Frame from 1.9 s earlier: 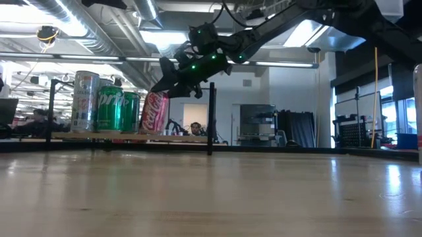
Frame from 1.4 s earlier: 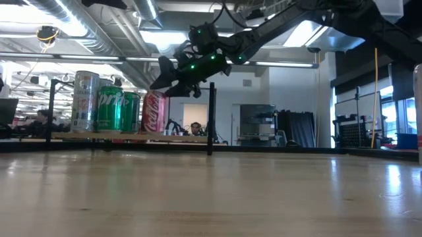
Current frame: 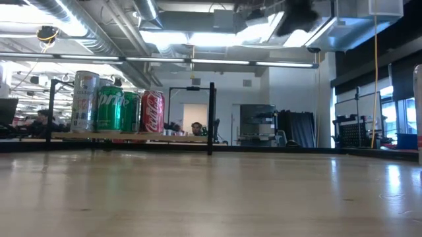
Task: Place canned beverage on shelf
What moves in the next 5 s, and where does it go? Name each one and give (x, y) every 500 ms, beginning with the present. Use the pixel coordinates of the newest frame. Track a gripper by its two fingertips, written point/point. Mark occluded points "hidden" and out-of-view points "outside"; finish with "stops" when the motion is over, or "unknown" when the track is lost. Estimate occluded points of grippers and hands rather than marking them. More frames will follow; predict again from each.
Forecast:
robot's left gripper: outside outside outside outside outside outside outside outside outside outside (25, 72)/outside
robot's right gripper: (288, 3)/(279, 33) outside/(321, 17) outside/(311, 21) outside/(308, 22) outside/(308, 22) outside/(307, 21) outside/(308, 21) outside/(307, 22) outside/(306, 22) outside/(307, 22) outside/(305, 23)

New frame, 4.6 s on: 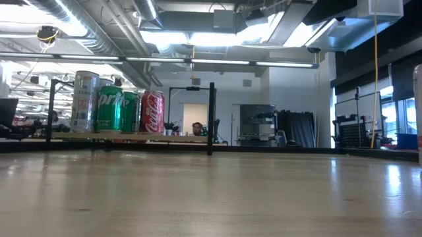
red Coca-Cola can: hidden (36, 96) (53, 113) stops
robot's left gripper: outside (50, 79)/(13, 64) (71, 96)/(34, 87) (80, 94)/(27, 83) (98, 40)/(83, 19) (59, 18)/outside (66, 26)/(93, 7) (72, 29)/(105, 6) (66, 42)/(100, 28) (35, 79)/(71, 79) (44, 97)/(75, 96)
robot's right gripper: outside/(307, 22) outside/(305, 23) (300, 7)/(295, 31) (300, 9)/(295, 33) (306, 7)/(296, 32) (318, 21)/(305, 41) (323, 23)/(308, 42) (326, 27)/(310, 45) stops

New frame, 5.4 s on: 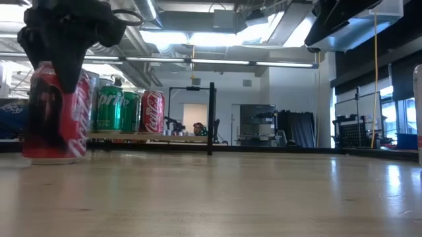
red Coca-Cola can: (57, 113) (106, 88) (136, 78) (138, 90) (140, 102) (140, 109) stops
robot's left gripper: (51, 95)/(64, 93) (102, 61)/(100, 54) (146, 68)/(139, 67) (140, 92)/(134, 91) (142, 97)/(137, 96) (143, 97)/(138, 96) (144, 97)/(139, 96) (146, 88)/(142, 89) (158, 62)/(157, 62) (193, 34)/(195, 23) (219, 26)/(226, 4)
robot's right gripper: (326, 28)/(308, 44) (289, 32)/(283, 44) (270, 58)/(274, 66) (270, 67)/(275, 72) (268, 67)/(273, 73) (268, 68)/(272, 74) (267, 67)/(271, 73) (266, 67)/(271, 73) (266, 67)/(271, 73) (266, 57)/(270, 65) (299, 24)/(296, 42)

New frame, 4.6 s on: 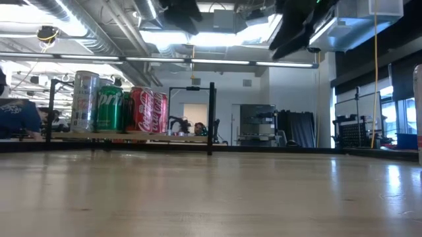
slim white Celsius can: (419, 113) (419, 113) (419, 113) (419, 113) (419, 113) (419, 113) (419, 113) (371, 77) (272, 63) (233, 95) (233, 111)
robot's left gripper: (197, 33)/(200, 21) (226, 14)/outside outside outside outside outside outside outside (152, 6)/outside (136, 54)/(132, 41) (133, 64)/(128, 54)
robot's right gripper: (268, 50)/(271, 60) (316, 17)/(309, 38) outside/(383, 7) outside outside outside outside (384, 33)/(370, 49) (277, 22)/(272, 37) (233, 57)/(235, 67) (231, 75)/(236, 84)

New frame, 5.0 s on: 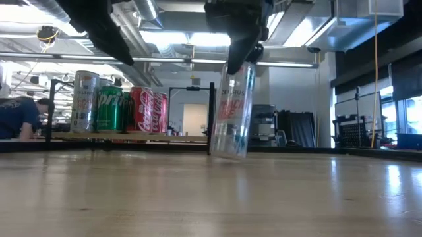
slim white Celsius can: (233, 111) (226, 115) (226, 114) (224, 111) (215, 97) (206, 82) (191, 60) (179, 52) (188, 83) (184, 97) (180, 108)
robot's left gripper: (133, 64)/(128, 54) (134, 64)/(129, 54) (140, 56)/(137, 39) (139, 57)/(139, 37) (140, 56)/(140, 36) (137, 46)/(134, 20) (122, 7)/outside (116, 10)/outside (115, 10)/outside (117, 14)/outside (118, 13)/outside
robot's right gripper: (231, 75)/(236, 84) (224, 76)/(230, 86) (220, 38)/(222, 56) (217, 66)/(220, 81) (214, 89)/(218, 100) (212, 85)/(216, 93) (181, 18)/(188, 32) (167, 18)/(177, 29) (178, 66)/(187, 71) (173, 89)/(182, 93) (169, 89)/(181, 94)

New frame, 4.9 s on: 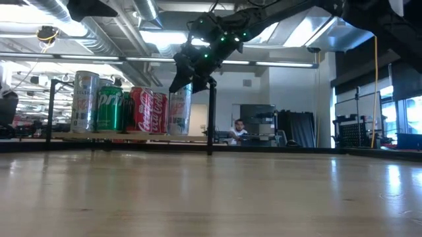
slim white Celsius can: hidden hidden hidden hidden hidden hidden hidden hidden (316, 30) (268, 48) (228, 66)
robot's left gripper: (118, 13)/outside (117, 13)/outside (122, 18)/outside outside (158, 8)/outside (156, 7)/outside (157, 9)/outside (155, 7)/outside outside (113, 9)/outside (107, 23)/outside
robot's right gripper: (170, 91)/(181, 96) (181, 71)/(194, 79) outside/(237, 17) outside outside outside outside outside outside (261, 5)/(262, 26) (236, 39)/(237, 53)

